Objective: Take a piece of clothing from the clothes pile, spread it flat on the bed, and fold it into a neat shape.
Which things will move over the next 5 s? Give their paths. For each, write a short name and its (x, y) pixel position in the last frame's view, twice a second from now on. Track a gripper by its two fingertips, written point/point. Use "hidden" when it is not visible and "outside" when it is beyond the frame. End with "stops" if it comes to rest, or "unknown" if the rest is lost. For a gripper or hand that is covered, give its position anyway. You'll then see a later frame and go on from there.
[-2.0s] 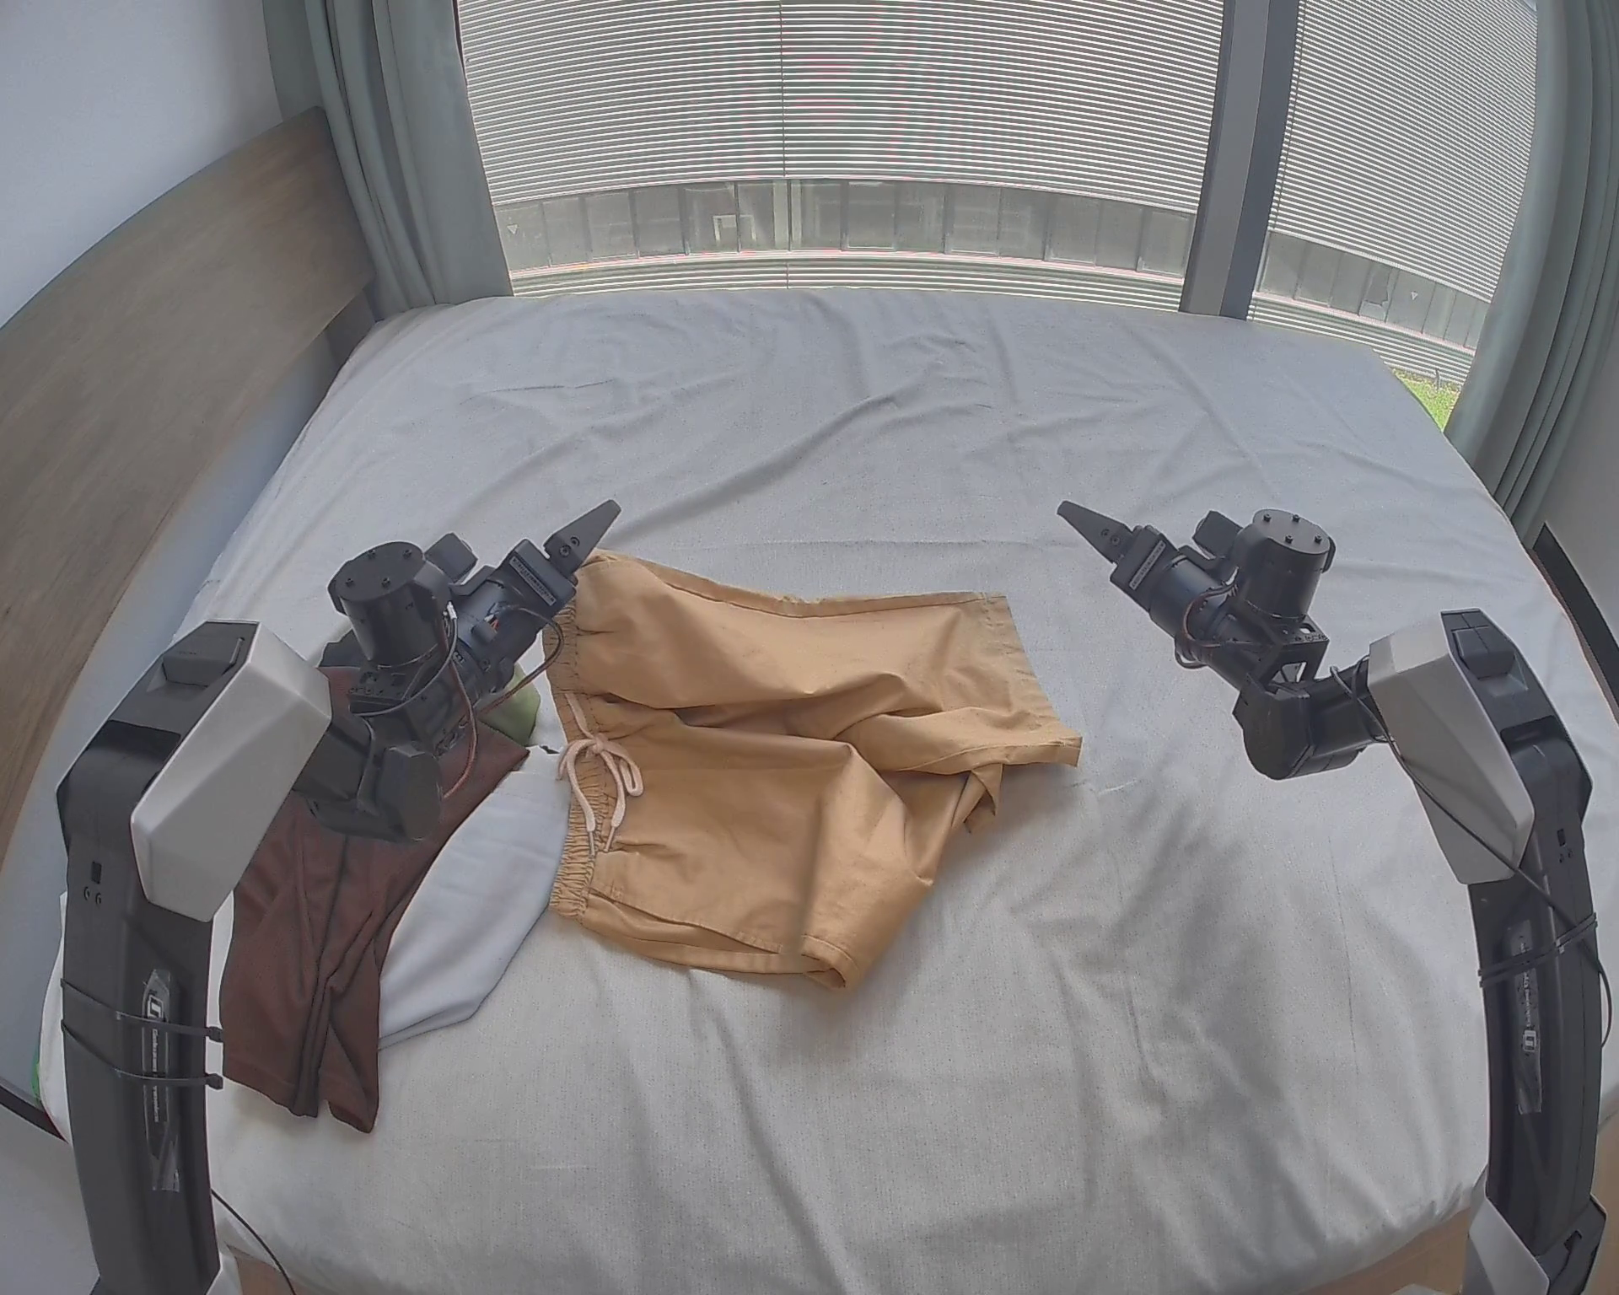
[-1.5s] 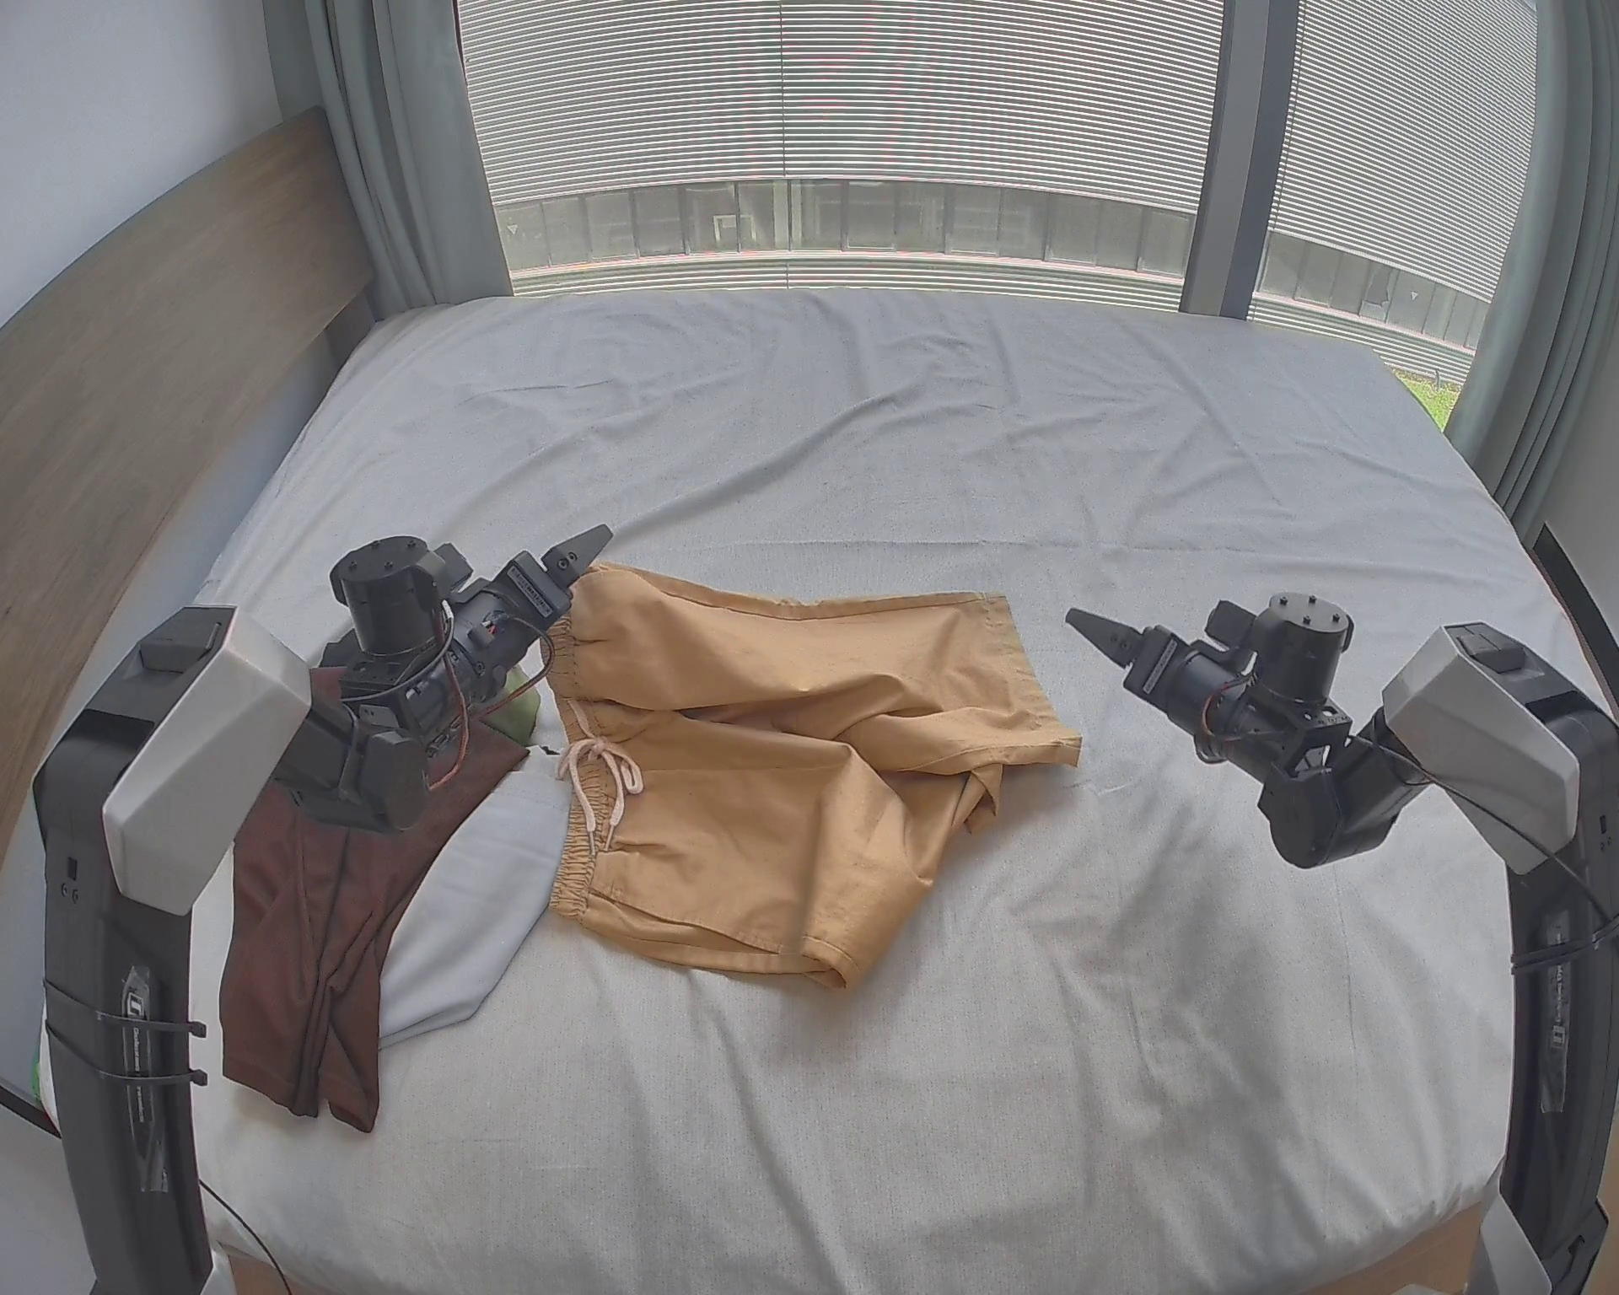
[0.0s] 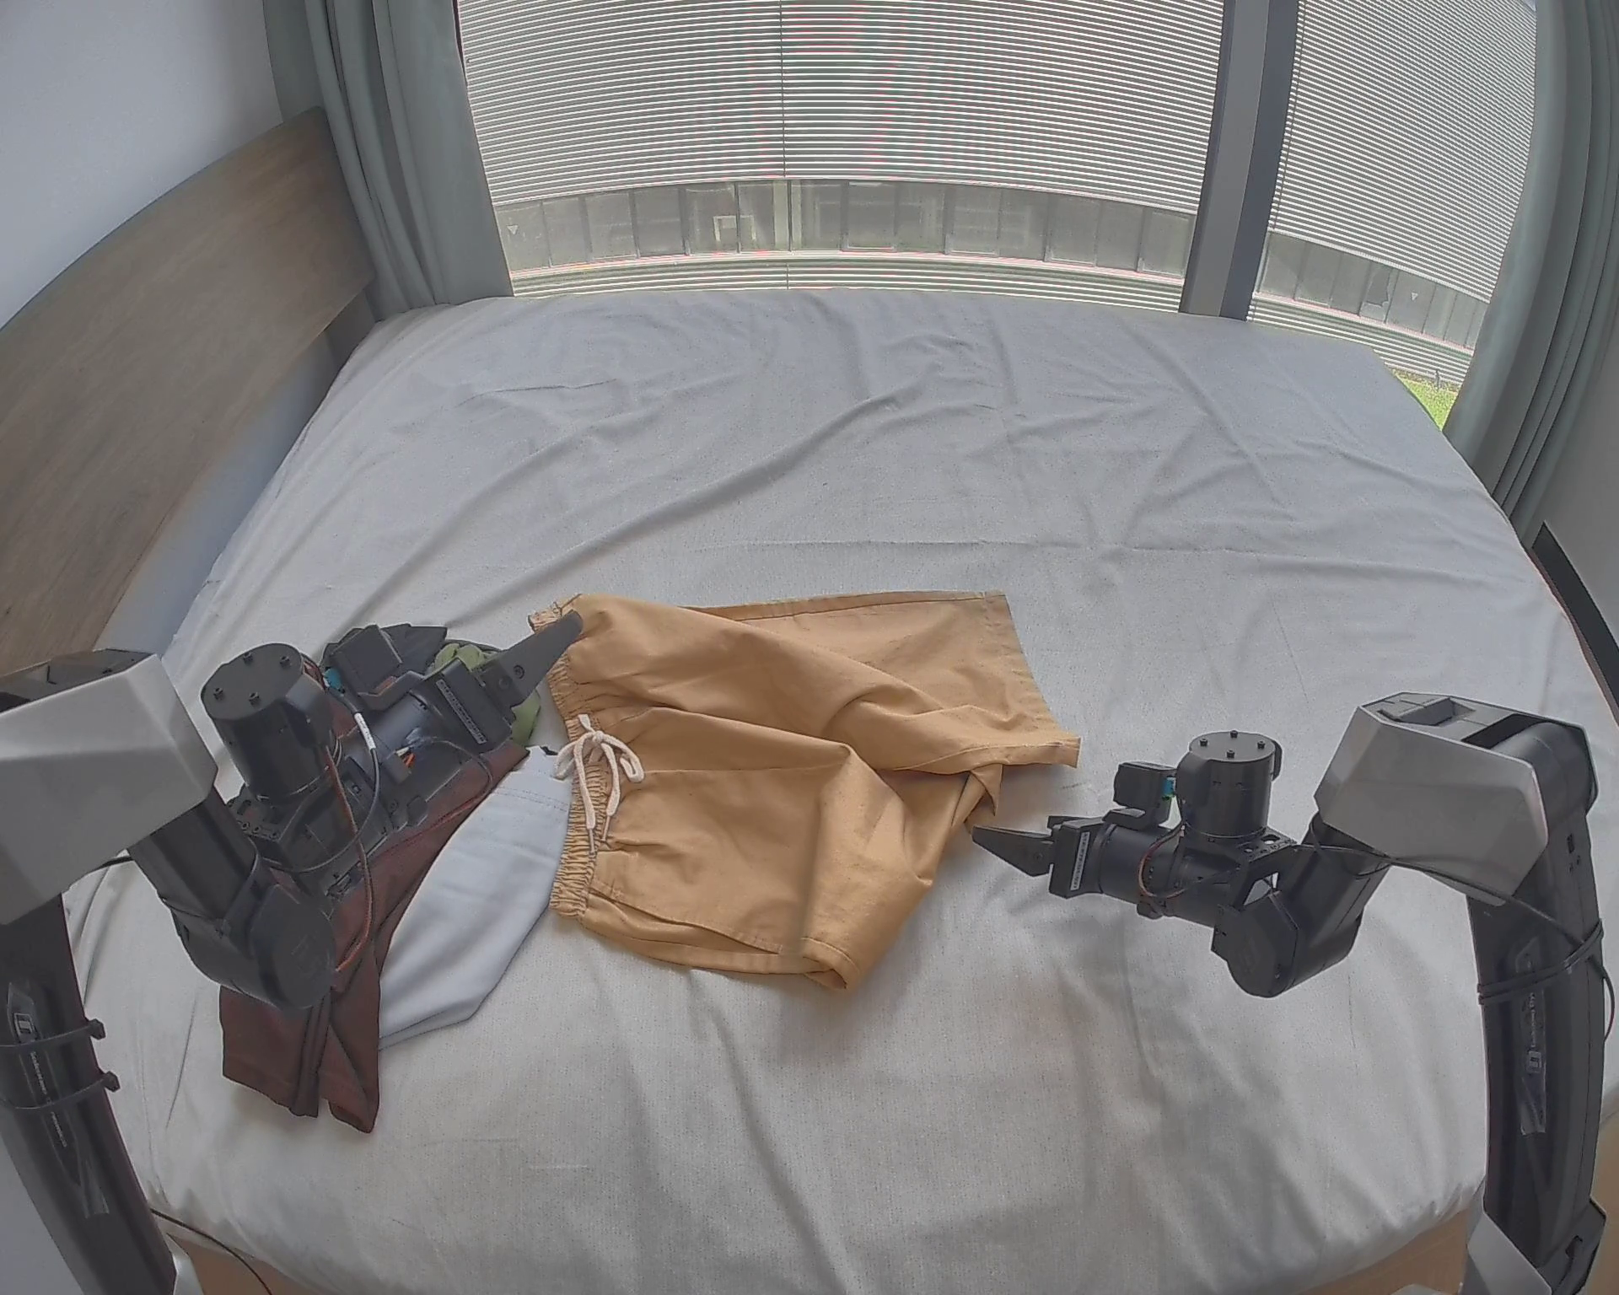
robot's left gripper: (505, 654)/(573, 620) (509, 659)/(575, 625) (515, 666)/(582, 633) (517, 672)/(584, 639) (518, 673)/(586, 641) stops
robot's right gripper: (980, 822)/(1054, 813) (954, 825)/(1028, 811) (965, 814)/(1012, 805) (984, 814)/(989, 813) (979, 840)/(984, 839) (909, 824)/(981, 815) (952, 852)/(1026, 830) (986, 851)/(1059, 816) (966, 846)/(1039, 808) (990, 828)/(994, 825) (1027, 854)/(1032, 852)

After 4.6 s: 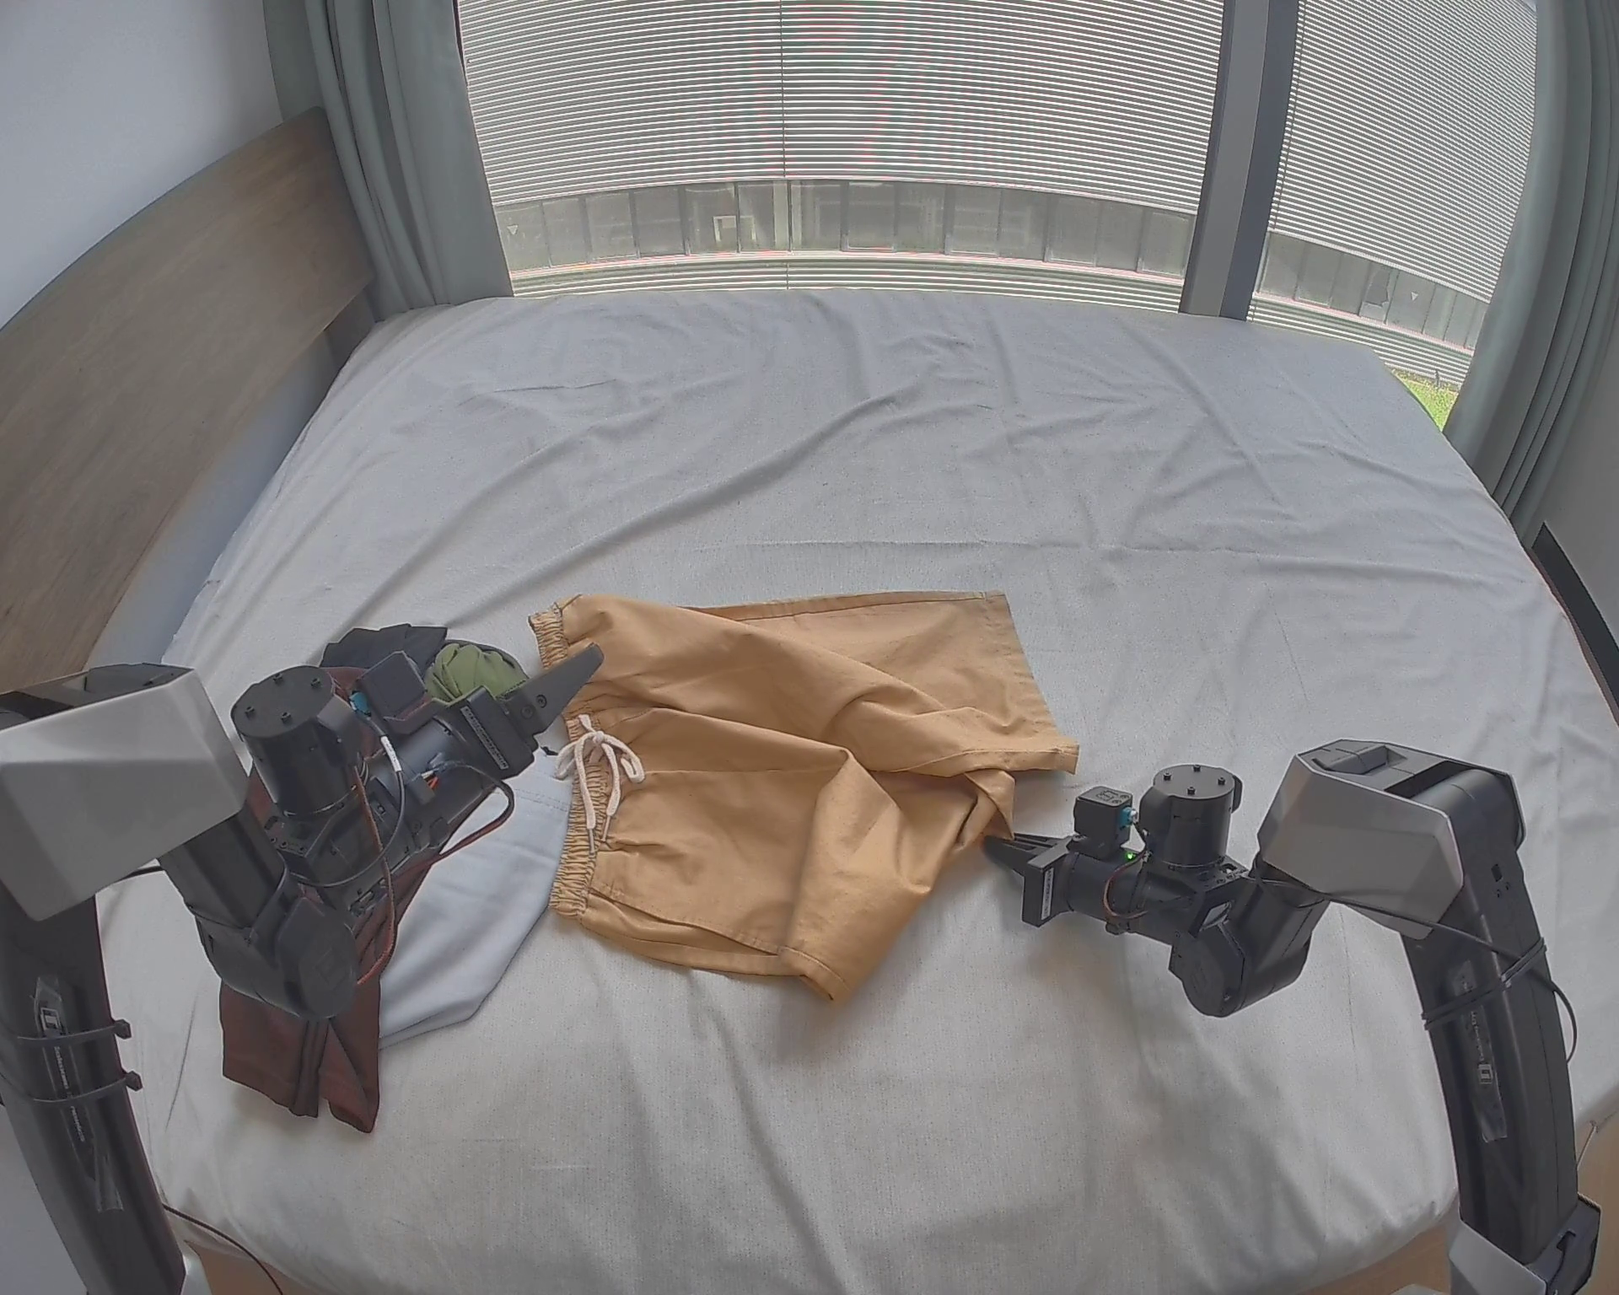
robot's right gripper: (990, 834)/(995, 831) (1043, 853)/(1048, 850) (1089, 813)/(1094, 812) (1096, 750)/(1100, 750) (1077, 735)/(1080, 735) (1096, 752)/(1100, 752) (1100, 742)/(1104, 742) (1024, 731)/(1029, 731) (936, 633)/(940, 635) (944, 694)/(948, 695) (1010, 702)/(1014, 704)

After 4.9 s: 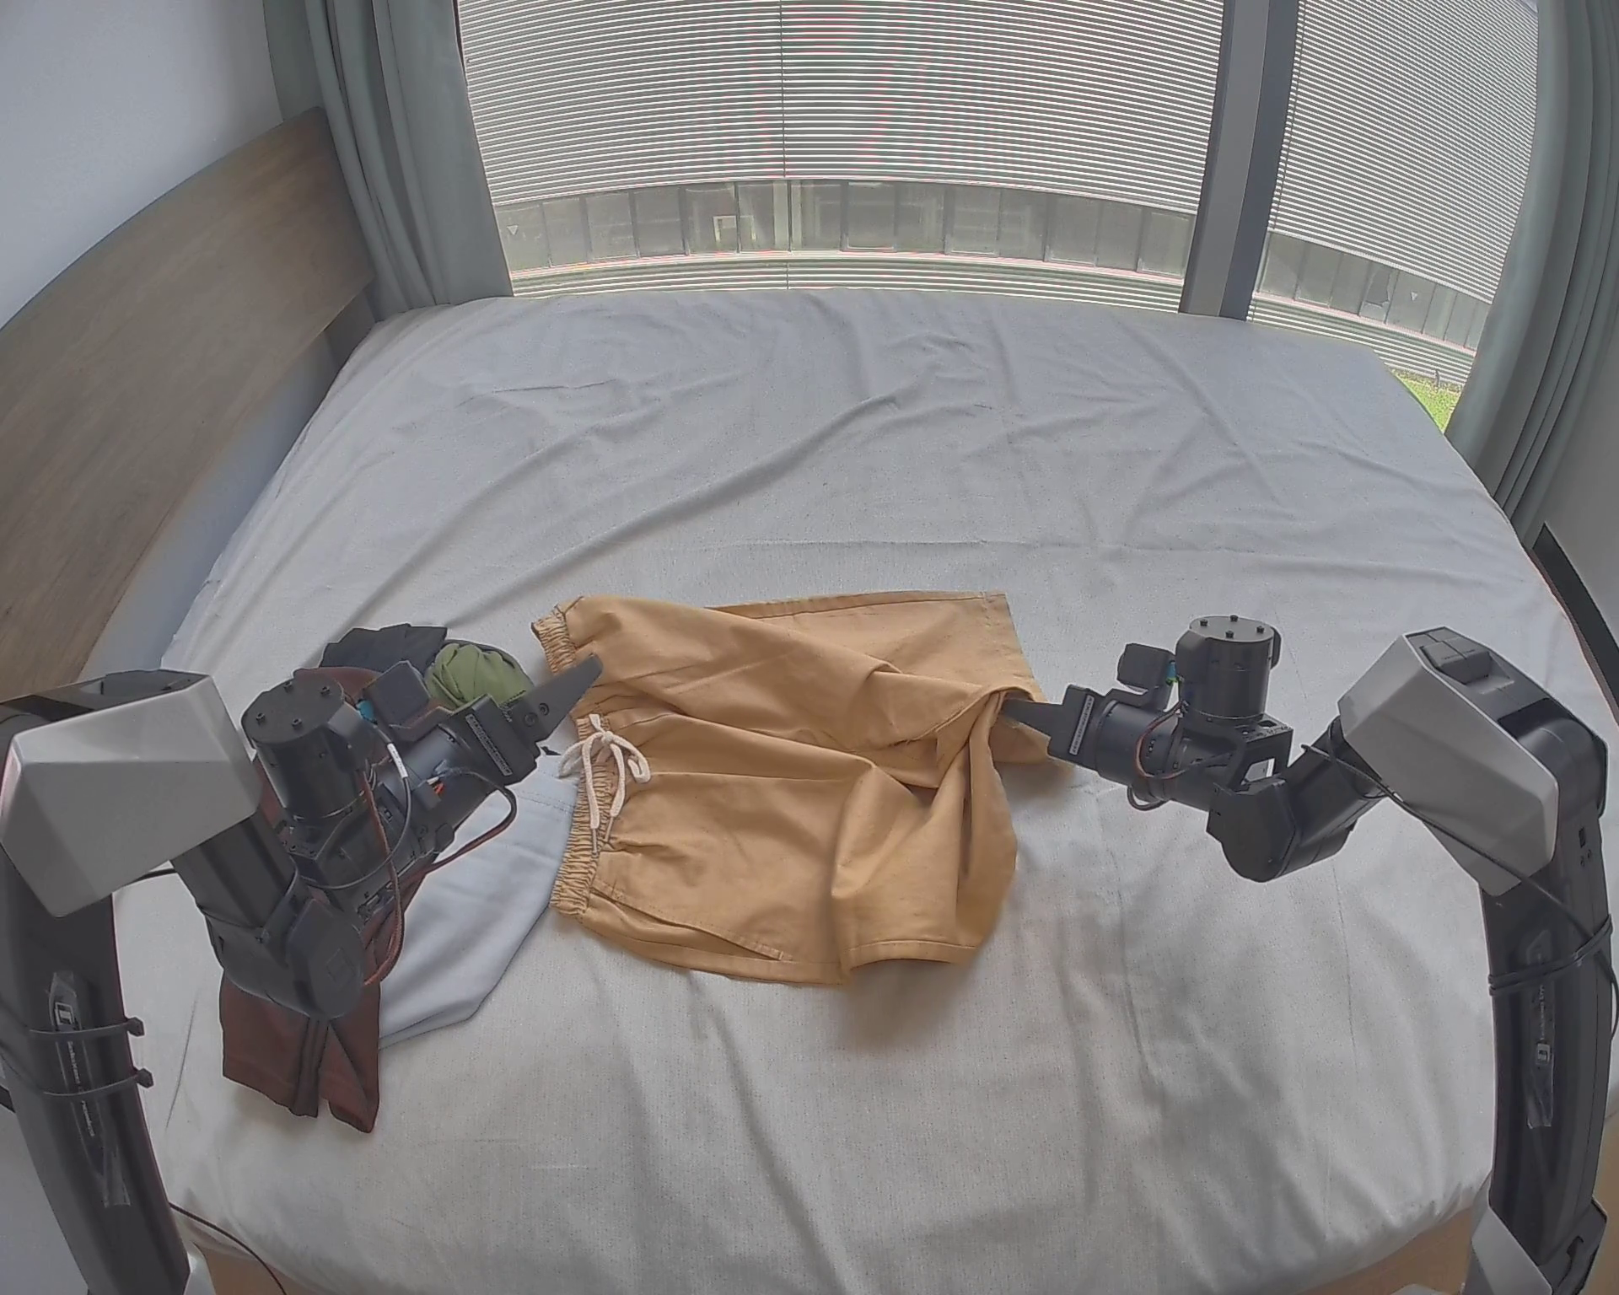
tan drawstring shorts: (794, 782) (801, 782) (802, 782) (802, 782) (804, 784) (823, 796) (833, 799) stops
robot's left gripper: (526, 694)/(594, 663) (529, 699)/(597, 668) (532, 700)/(600, 670) (530, 698)/(598, 668) (529, 698)/(597, 667) (527, 696)/(595, 665) (527, 697)/(595, 667) (528, 711)/(595, 680) (514, 802)/(581, 772) (539, 877)/(607, 848) (549, 903)/(618, 873)
robot's right gripper: (1006, 701)/(1010, 702) (1000, 709)/(1064, 729) (1020, 783)/(1081, 796) (998, 817)/(1057, 826) (1015, 832)/(1018, 832) (1048, 863)/(1052, 863) (1084, 866)/(1088, 867) (1080, 860)/(1090, 861) (1113, 814)/(1184, 832) (1125, 821)/(1197, 831) (1125, 821)/(1198, 830)

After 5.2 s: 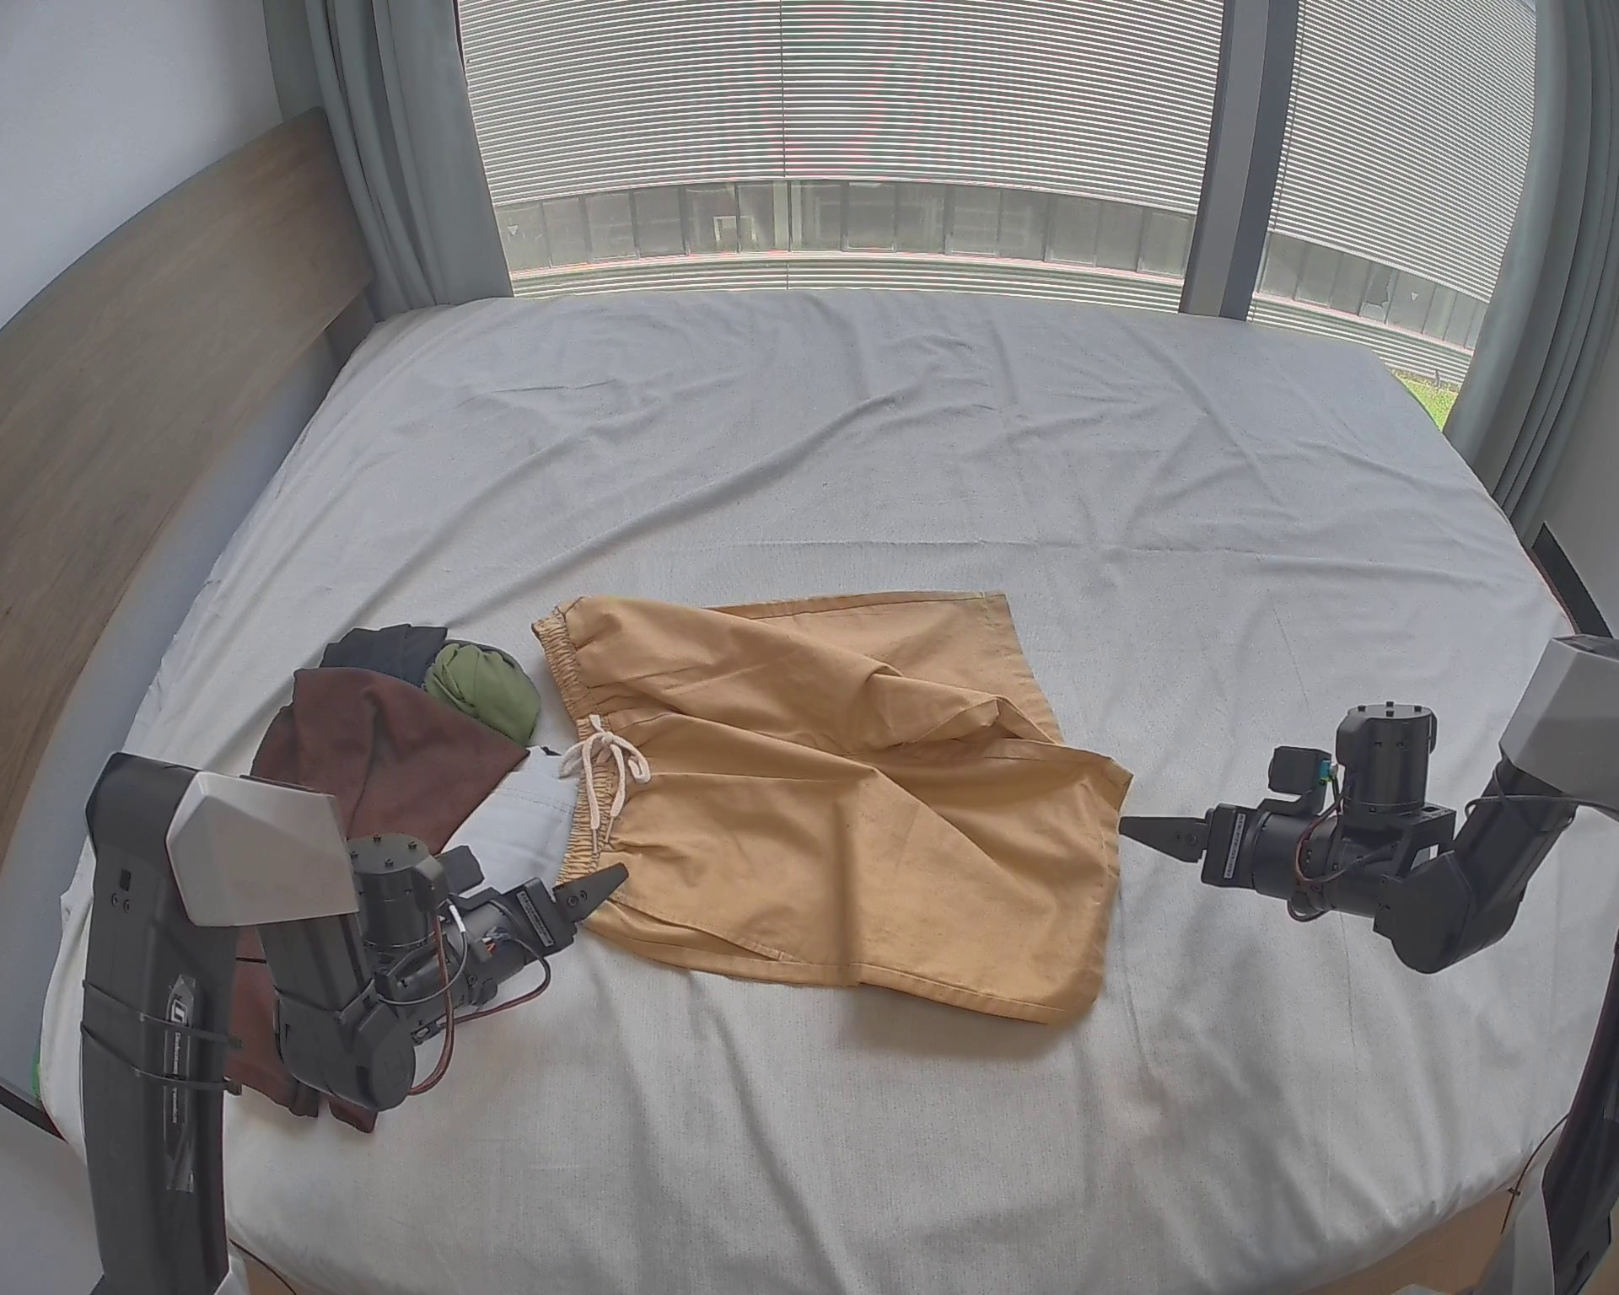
tan drawstring shorts: (840, 804) (840, 804) (840, 804) (840, 805) (840, 807) (840, 807) (840, 807) (840, 808) (840, 814) (840, 832) (831, 853)
robot's left gripper: (553, 898)/(621, 869) (583, 882)/(590, 878) (570, 867)/(576, 864) (569, 861)/(575, 858) (569, 859)/(575, 856) (570, 859)/(576, 857) (569, 858)/(575, 855) (570, 857)/(576, 855) (565, 856)/(571, 853) (549, 891)/(555, 889) (518, 949)/(525, 949)
robot's right gripper: (1126, 817)/(1198, 826) (1120, 851)/(1192, 857) (1042, 947)/(1117, 942) (994, 985)/(1070, 981) (1007, 1004)/(1076, 1003) (1034, 1010)/(1099, 1009) (1020, 1022)/(1088, 1022) (1011, 1012)/(1081, 1014) (1065, 1006)/(1072, 1006) (1094, 1028)/(1101, 1028) (1115, 1050)/(1122, 1049)

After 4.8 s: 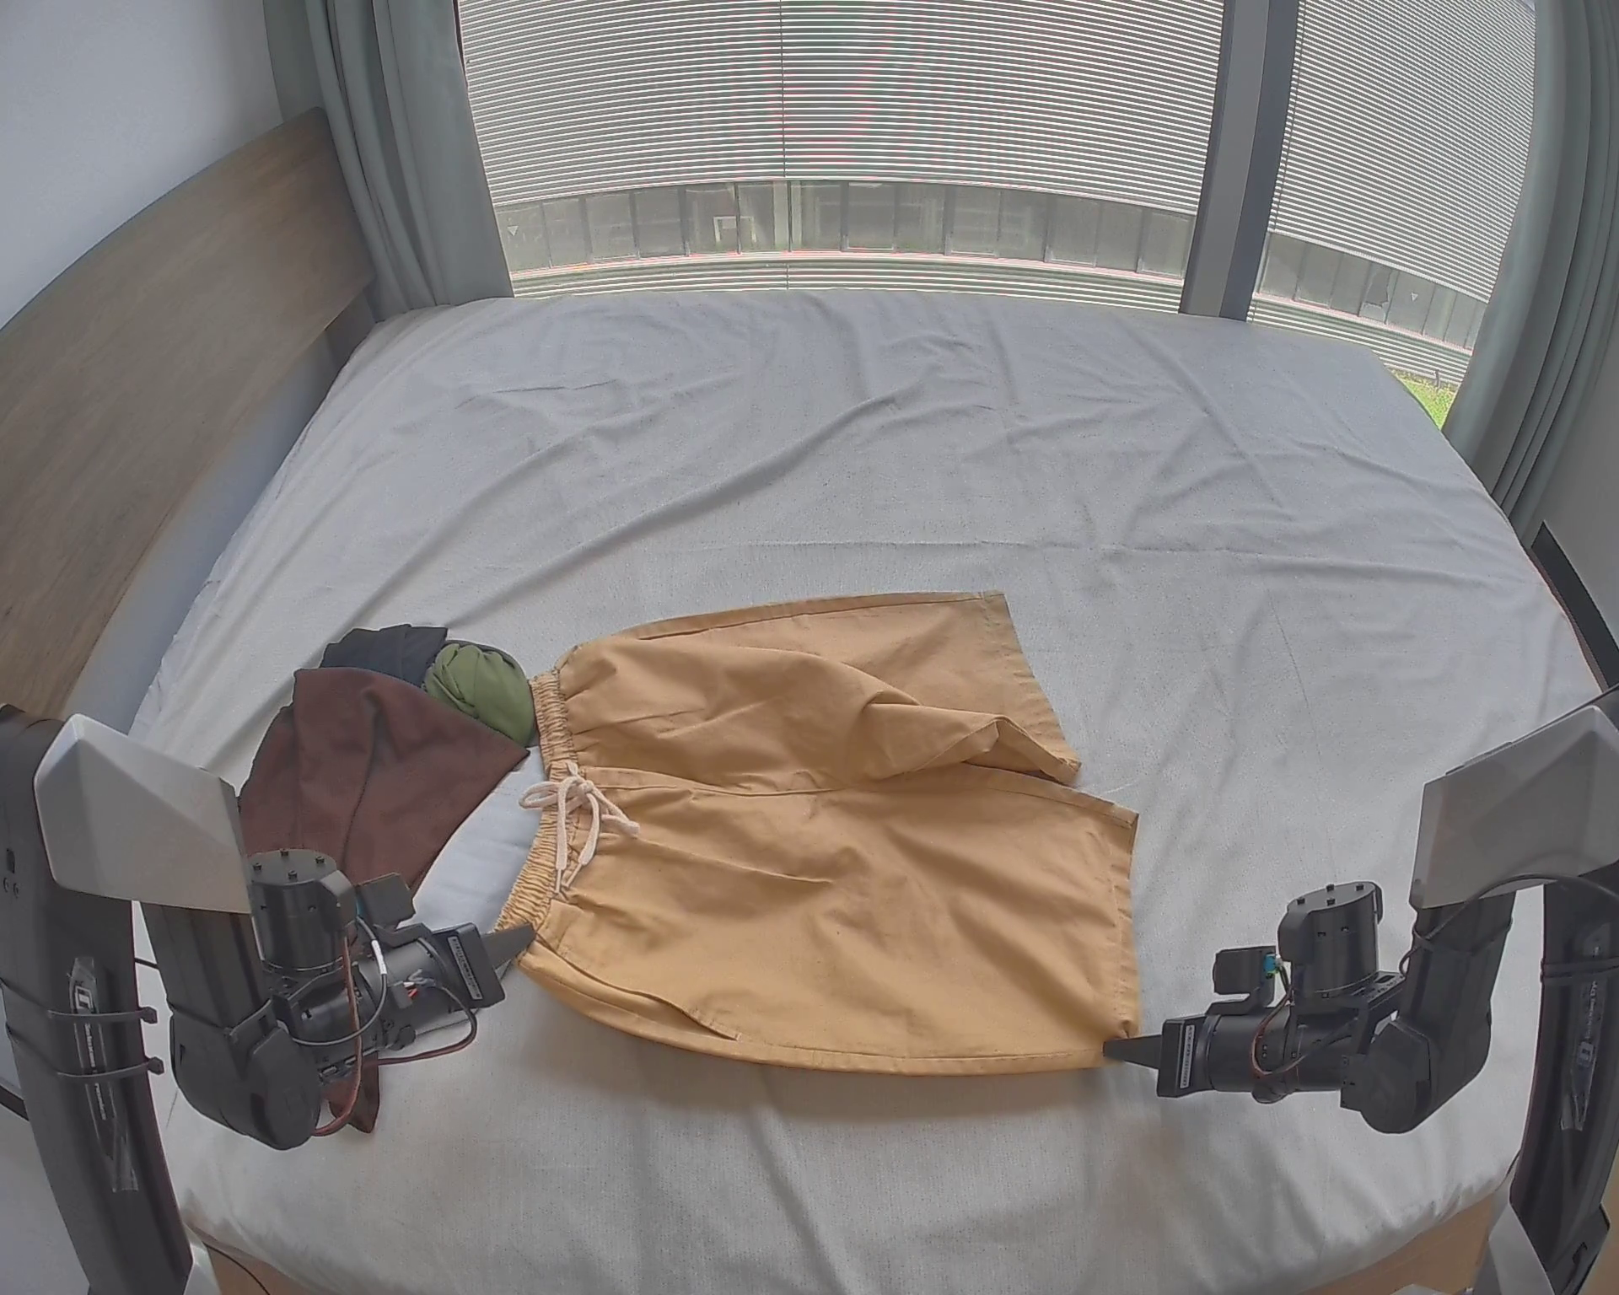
robot's left gripper: (523, 927)/(529, 926) (515, 980)/(521, 980) (499, 1000)/(527, 997) (470, 965)/(548, 956) (469, 914)/(544, 903) (473, 917)/(547, 906) (476, 923)/(549, 912) stops
robot's right gripper: (1110, 1040)/(1116, 1038) (1116, 1063)/(1123, 1061) (1118, 1064)/(1125, 1063) (1083, 1066)/(1160, 1049) (1117, 825)/(1181, 848) (1073, 700)/(1124, 758) (1039, 730)/(1091, 789) (1037, 744)/(1069, 782) (1080, 759)/(1083, 762) (1104, 770)/(1106, 772) (1042, 736)/(1097, 790)

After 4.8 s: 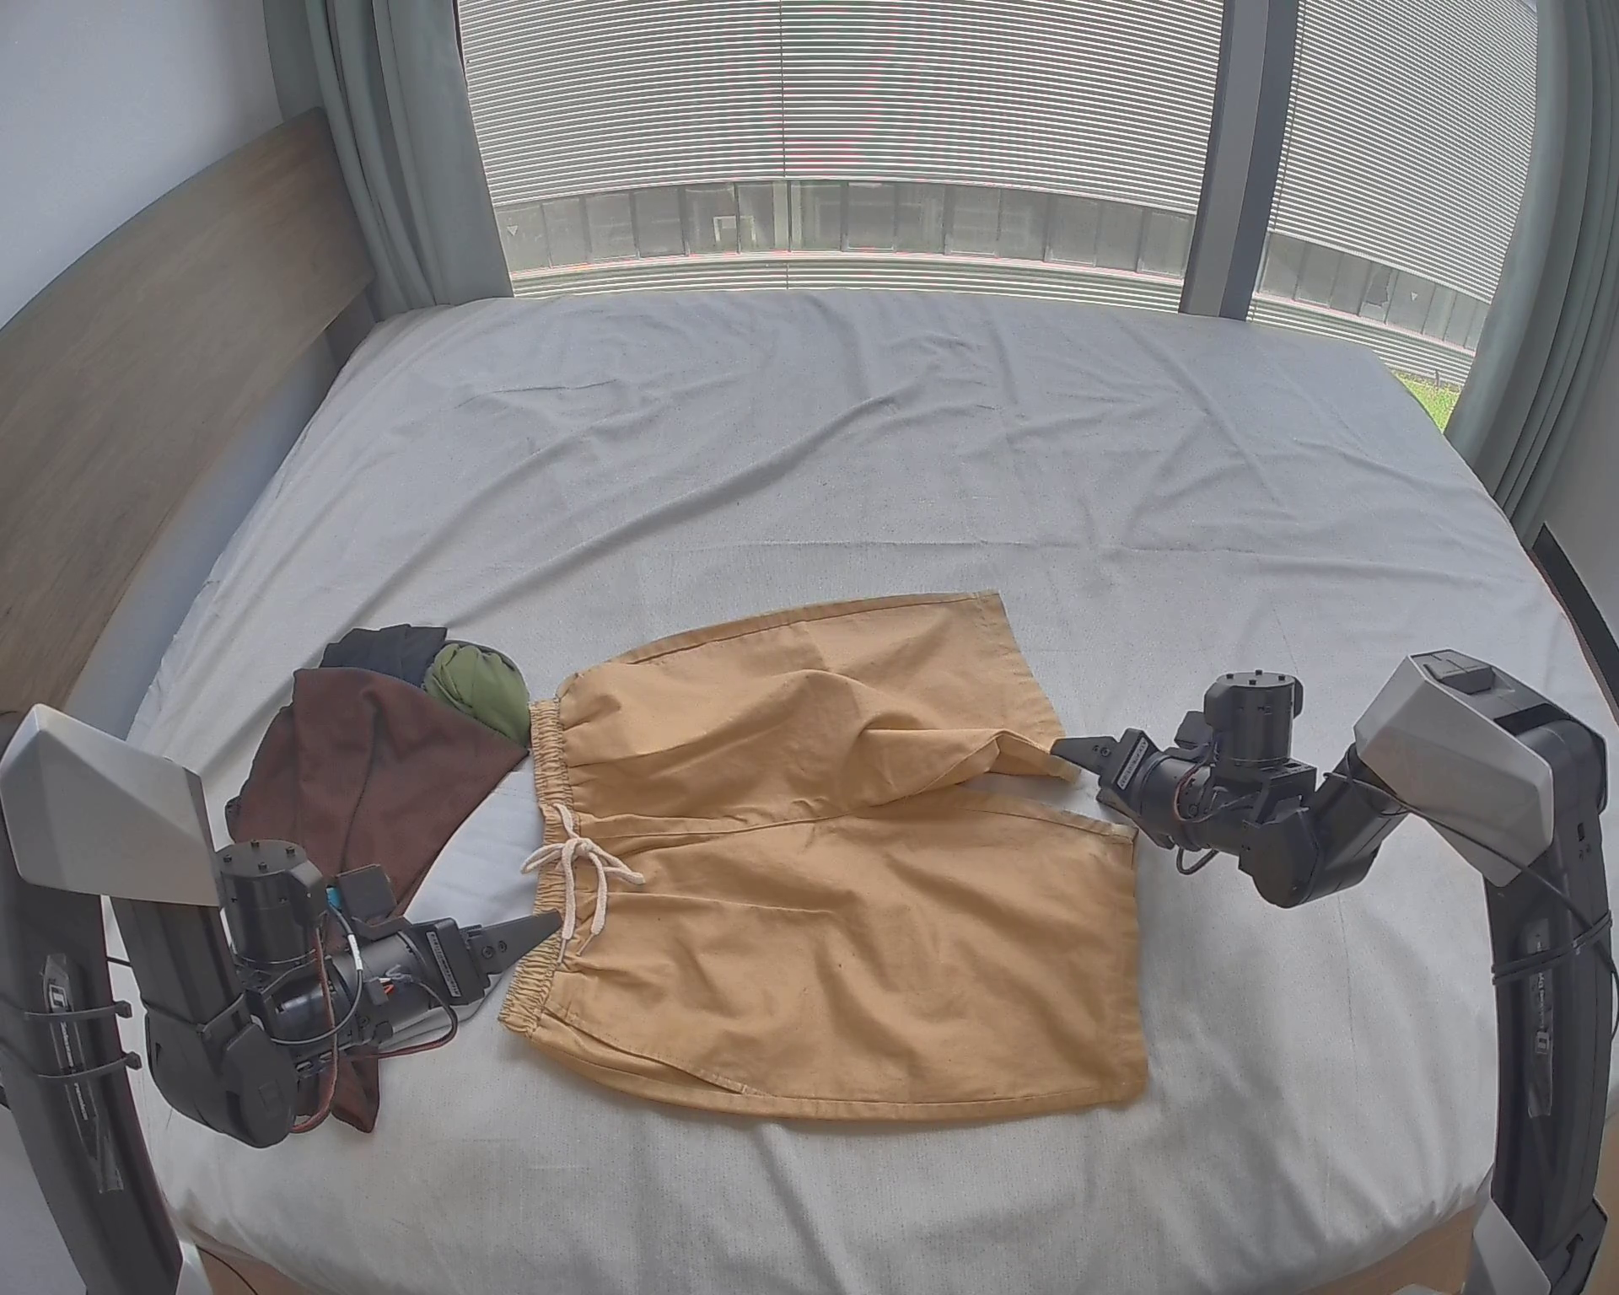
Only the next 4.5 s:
robot's left gripper: (481, 927)/(555, 916) (482, 927)/(556, 916) (482, 928)/(557, 917) (484, 933)/(559, 923) (481, 933)/(555, 922) (459, 928)/(528, 910) (495, 982)/(565, 963) (506, 1011)/(576, 991) (538, 1004)/(543, 1002) (538, 1001)/(544, 1000)
robot's right gripper: (1059, 743)/(1102, 785) (1048, 740)/(1084, 774) (1067, 762)/(1071, 766) (1110, 775)/(1115, 779) (1094, 761)/(1142, 798) (1144, 773)/(1210, 817) (1149, 793)/(1216, 829) (1149, 798)/(1217, 835) (1142, 868)/(1213, 891) (1114, 1016)/(1190, 1017)

